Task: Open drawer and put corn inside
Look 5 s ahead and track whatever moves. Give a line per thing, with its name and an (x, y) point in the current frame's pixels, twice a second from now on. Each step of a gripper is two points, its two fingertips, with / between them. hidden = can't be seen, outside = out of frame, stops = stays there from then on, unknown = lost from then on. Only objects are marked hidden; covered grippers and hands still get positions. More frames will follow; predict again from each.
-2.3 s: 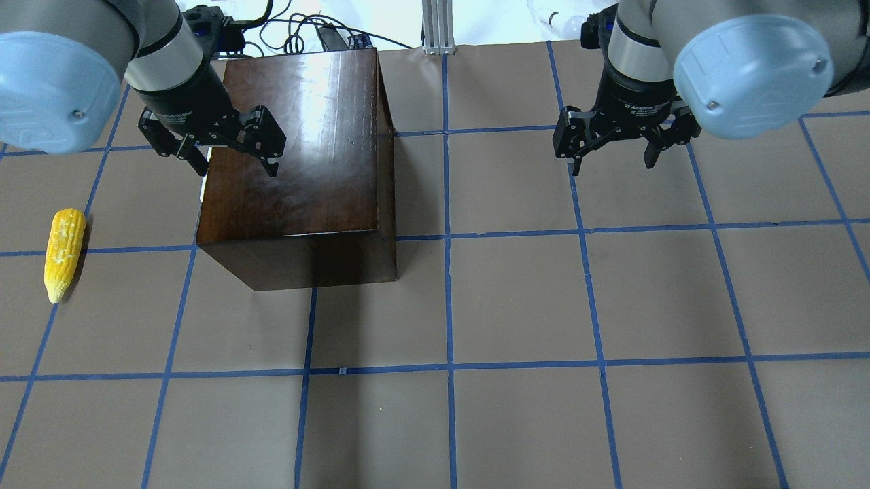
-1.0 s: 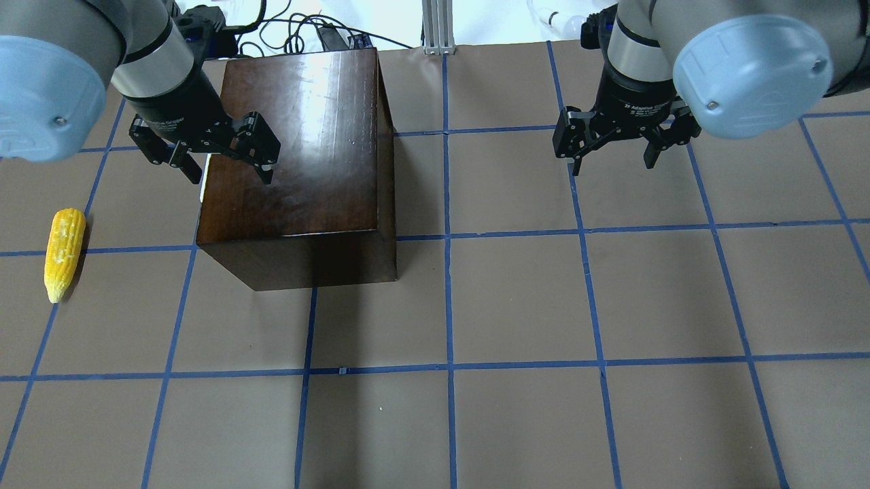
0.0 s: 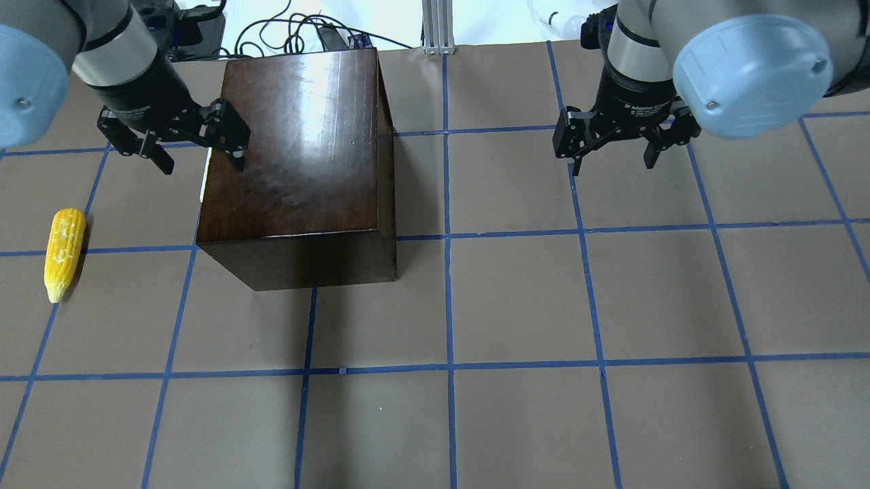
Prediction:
wooden drawer with handle: (288, 168) (288, 168) (288, 168) (288, 168) (288, 168) (288, 168) (288, 168) (288, 168) (285, 168) (277, 169) (270, 170)
robot's left gripper: (171, 168)/(236, 164) (92, 152)/(155, 148) (68, 160)/(123, 154) (113, 158)/(158, 149) (144, 166)/(183, 155) (171, 170)/(206, 158) (188, 172)/(219, 158) (193, 178)/(224, 165) (190, 177)/(220, 166) (178, 174)/(210, 166) (172, 173)/(204, 166)

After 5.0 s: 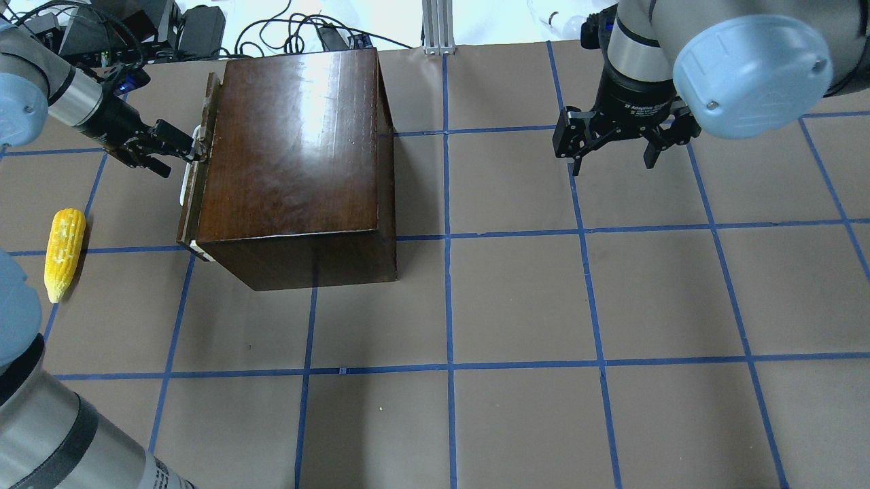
wooden drawer with handle: (270, 170) (261, 170) (252, 171) (244, 171) (240, 171) (229, 172) (219, 173) stops
robot's left gripper: (172, 173)/(204, 166) (163, 175)/(195, 168) (151, 173)/(182, 168) (141, 170)/(171, 167) (134, 167)/(164, 167) (123, 169)/(153, 170) (115, 168)/(144, 170) (110, 168)/(138, 171) (59, 172)/(93, 173) (18, 191)/(58, 185) (28, 214)/(70, 200)

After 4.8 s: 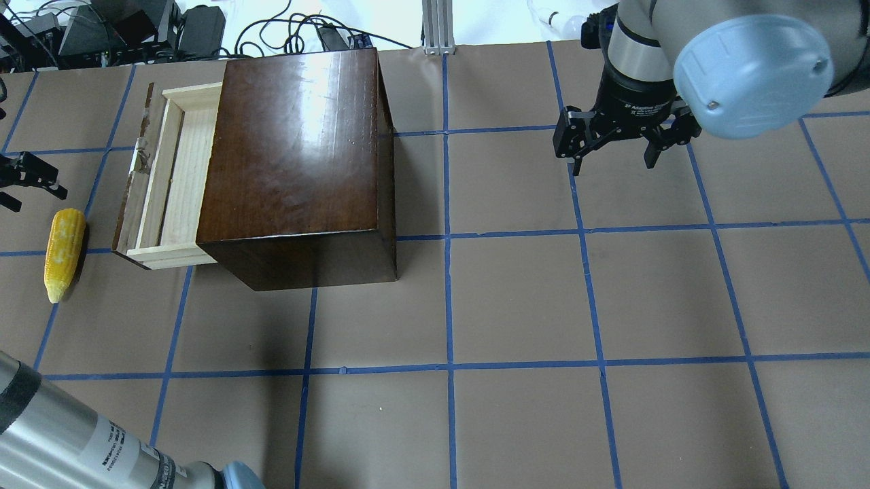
yellow corn cob: (64, 254) (64, 254) (63, 254) (61, 251) (42, 219) (22, 161) (78, 157) (134, 154) (168, 164) (177, 169) (182, 173)
robot's left gripper: (21, 206)/(63, 195) (40, 229)/(83, 215) (48, 246)/(92, 233) (62, 244)/(83, 238) (41, 204)/(56, 201) (23, 147)/(39, 145) (87, 113)/(102, 112) (146, 126)/(160, 124) (176, 155)/(189, 150) (188, 163)/(202, 158) (170, 154)/(209, 141)

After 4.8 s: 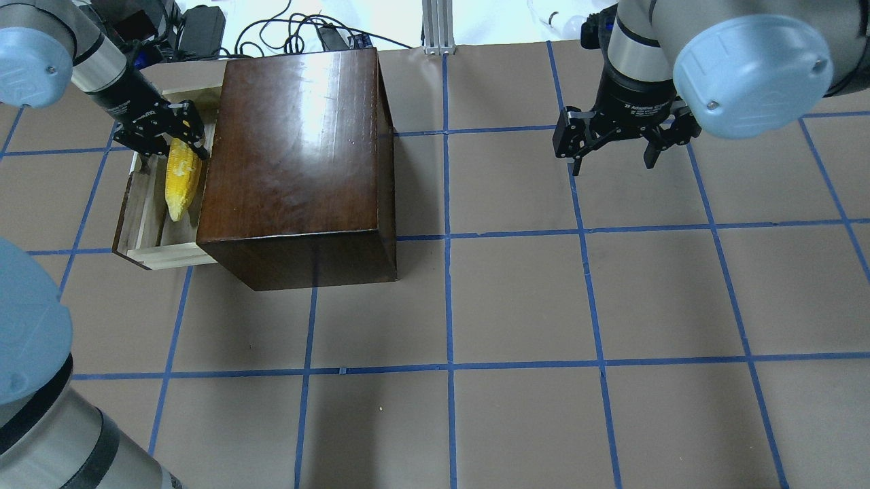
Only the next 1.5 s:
robot's left gripper: (179, 161)/(209, 151) (156, 130)/(204, 116) (177, 106)/(232, 95) (220, 116)/(282, 111)

